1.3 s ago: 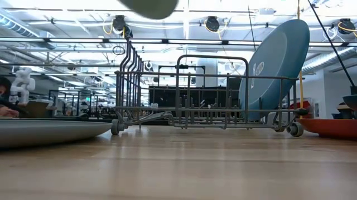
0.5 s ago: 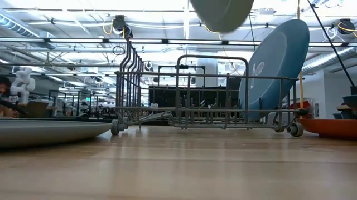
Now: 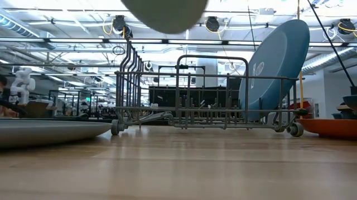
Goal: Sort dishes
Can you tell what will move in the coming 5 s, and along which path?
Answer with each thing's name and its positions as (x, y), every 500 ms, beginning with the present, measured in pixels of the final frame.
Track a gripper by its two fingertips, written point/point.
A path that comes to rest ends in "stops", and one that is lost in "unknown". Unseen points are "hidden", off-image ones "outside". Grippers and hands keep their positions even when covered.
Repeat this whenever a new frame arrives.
pale green plate: (164, 3) (184, 6) (203, 10) (223, 14) (233, 32) (244, 51) (255, 69) (253, 69) stops
robot's right gripper: outside outside outside outside outside (255, 14)/(255, 14) (261, 31)/(262, 32) (257, 24)/(264, 33) (257, 20)/(262, 25) (259, 22)/(260, 23) (257, 22)/(258, 23)

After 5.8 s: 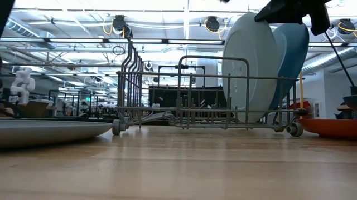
pale green plate: (250, 68) (251, 69) (255, 68) (261, 64) (264, 59) (264, 63) (260, 63) (264, 64) (272, 65) stops
blue plate: (274, 71) (274, 70) (276, 69) (283, 66) (290, 63) stops
robot's left gripper: (230, 2)/outside (239, 22)/(247, 19) (239, 28)/(248, 25) (244, 43)/(253, 41) (247, 43)/(256, 41) (242, 50)/(251, 48) (240, 33)/(249, 29) (244, 30)/(252, 25) (260, 26)/(270, 19) (248, 32)/(256, 26) outside
robot's right gripper: (255, 19)/(256, 21) (255, 22)/(256, 23) (258, 6)/(263, 15) outside/(266, 5) outside/(267, 3) outside/(268, 11) (263, 2)/(268, 13) outside outside outside outside

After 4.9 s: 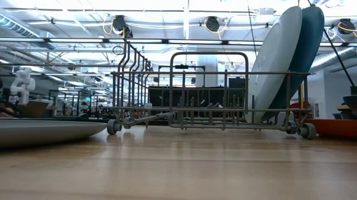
gray plate: (26, 132) (26, 132) (26, 132) (30, 106) (34, 80) (36, 64) hidden hidden hidden hidden hidden
gray wire dish rack: (210, 95) (210, 95) (210, 95) (214, 96) (217, 96) stops

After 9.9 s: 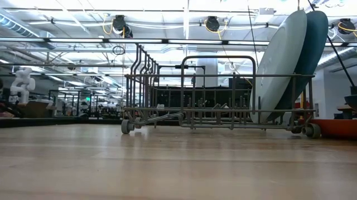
gray plate: hidden hidden hidden hidden hidden hidden hidden hidden hidden (211, 3) (221, 7)

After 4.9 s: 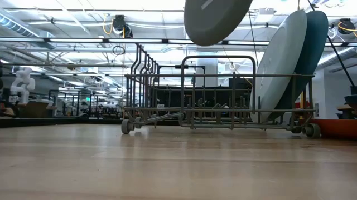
gray plate: (218, 4) (230, 19) (242, 34) (246, 39) (241, 36) (245, 41) (246, 47) (245, 48) (240, 39) (237, 35) (240, 36)
robot's right gripper: outside (243, 5)/(244, 6) (244, 18)/(244, 18) (243, 16)/(243, 16) (237, 10)/(238, 10) (242, 17)/(243, 17) (241, 26)/(241, 26) (240, 26)/(241, 26) (234, 11)/(235, 11) stops

